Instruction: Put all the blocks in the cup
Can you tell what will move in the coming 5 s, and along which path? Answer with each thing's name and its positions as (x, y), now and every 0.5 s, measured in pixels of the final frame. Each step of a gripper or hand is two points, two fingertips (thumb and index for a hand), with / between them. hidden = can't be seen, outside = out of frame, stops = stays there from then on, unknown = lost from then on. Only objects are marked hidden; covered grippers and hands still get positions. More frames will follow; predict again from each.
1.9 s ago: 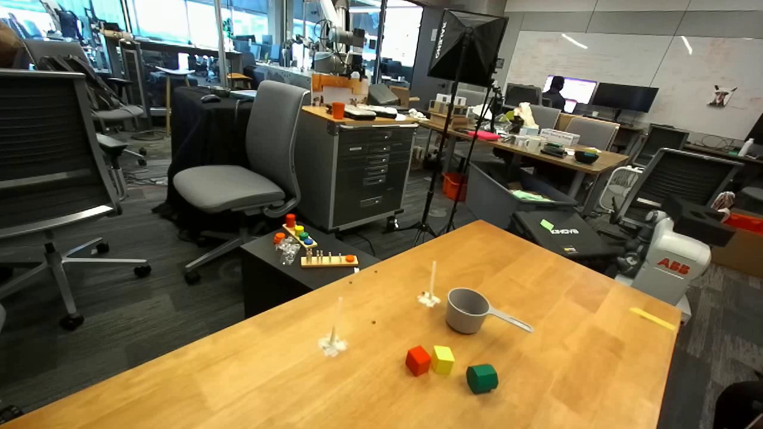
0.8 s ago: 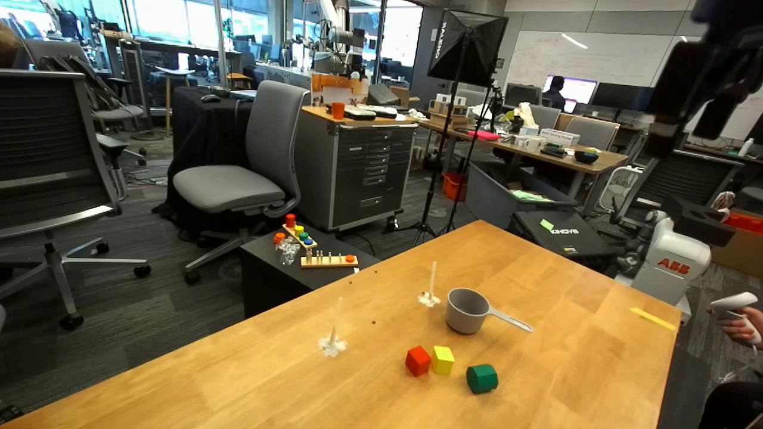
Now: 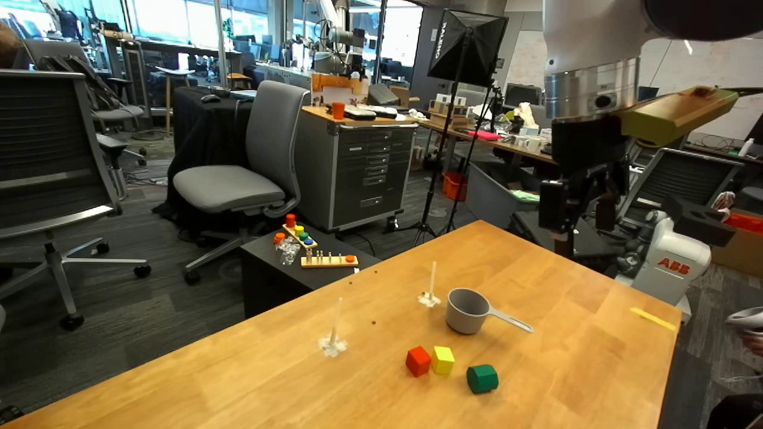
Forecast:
human hand holding a controller: (752, 322)/(739, 332) outside (753, 365)/(738, 377) (744, 369)/(724, 377) (715, 377)/(699, 385) (713, 383)/(694, 396) (715, 387)/(697, 403) outside outside outside outside
gripper: (603, 229)/(566, 253) (600, 234)/(563, 258) (548, 254)/(512, 276) (502, 283)/(466, 309) (466, 298)/(430, 331) (463, 295)/(432, 327) (452, 313)/(414, 343) (445, 323)/(406, 351) (444, 326)/(407, 355) (448, 324)/(411, 351) (446, 347)/(410, 375)

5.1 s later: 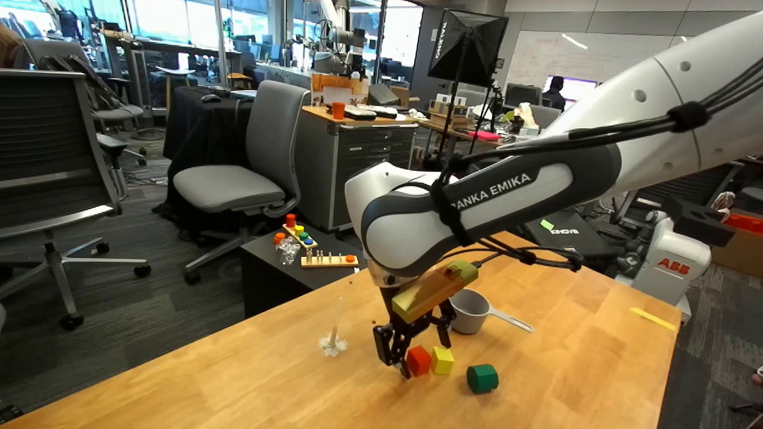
red block: (417, 360) (418, 355) (419, 354) (416, 334) (430, 312) (449, 291) (467, 276) (478, 295) (471, 310) (467, 318) (467, 318)
gripper: (446, 347)/(409, 375) (434, 352)/(414, 366) (430, 357)/(418, 366) (428, 344)/(415, 352) (425, 282)/(412, 287) (451, 266)/(438, 269) (478, 280)/(465, 283) (492, 294)/(471, 300) (501, 297)/(460, 309) (478, 318)/(437, 338) (478, 328)/(450, 360)

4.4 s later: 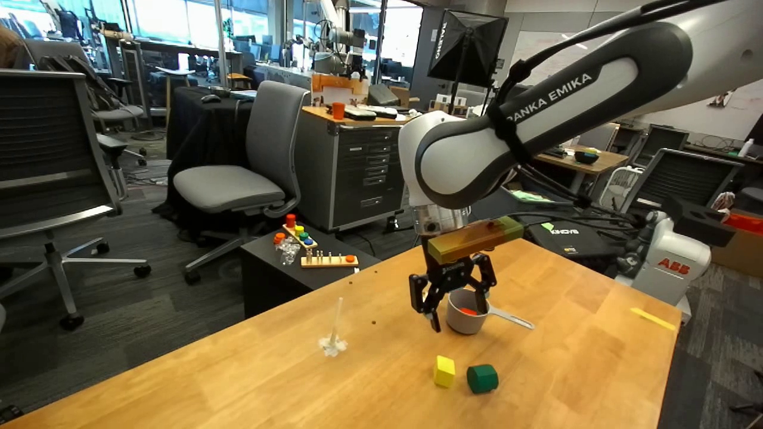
yellow block: (444, 371) (444, 371) (444, 371) (444, 371) (444, 371) (444, 371) (444, 371) (444, 372) (441, 364) (445, 316) (454, 276)
gripper: (482, 312)/(440, 330) (477, 329)/(445, 361) (487, 321)/(476, 357) (485, 325)/(489, 366) (484, 332)/(487, 373) (475, 349)/(475, 392) (464, 352)/(462, 395) (453, 360)/(452, 382) (452, 359)/(450, 373) (442, 309)/(438, 321) (465, 271)/(459, 281)

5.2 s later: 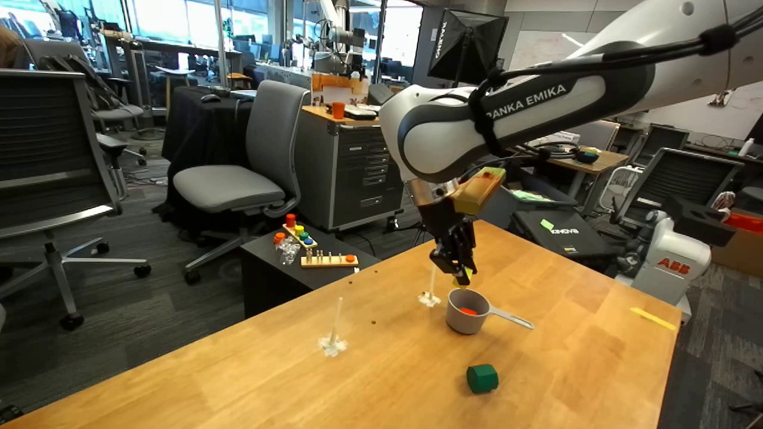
yellow block: (461, 276) (459, 300) (459, 300) (459, 300) hidden hidden hidden (459, 300) (459, 300) (459, 300) hidden
gripper: (472, 274)/(467, 283) (486, 282)/(475, 299) (485, 293)/(468, 323) (479, 336)/(474, 378) (495, 336)/(512, 374) (504, 322)/(527, 358) (497, 341)/(516, 380) (486, 365)/(498, 403) (487, 375)/(491, 393) (487, 370)/(492, 392) (484, 361)/(491, 400)

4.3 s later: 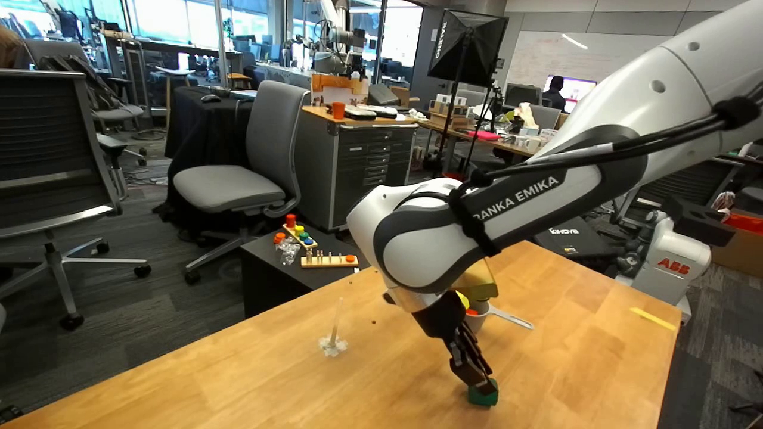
green hexagonal block: (483, 392) (482, 391) (482, 390) (480, 384) (472, 357) (464, 329) (459, 305) (469, 297) (474, 306) stops
gripper: (488, 374)/(491, 390) (484, 362)/(491, 398) (485, 365)/(492, 404) (488, 378)/(491, 402) (487, 378)/(490, 397) (472, 339)/(471, 356) (468, 301)/(464, 315) (481, 290)/(475, 302) (487, 281)/(476, 302) (483, 283)/(469, 310) (460, 316)/(452, 356)

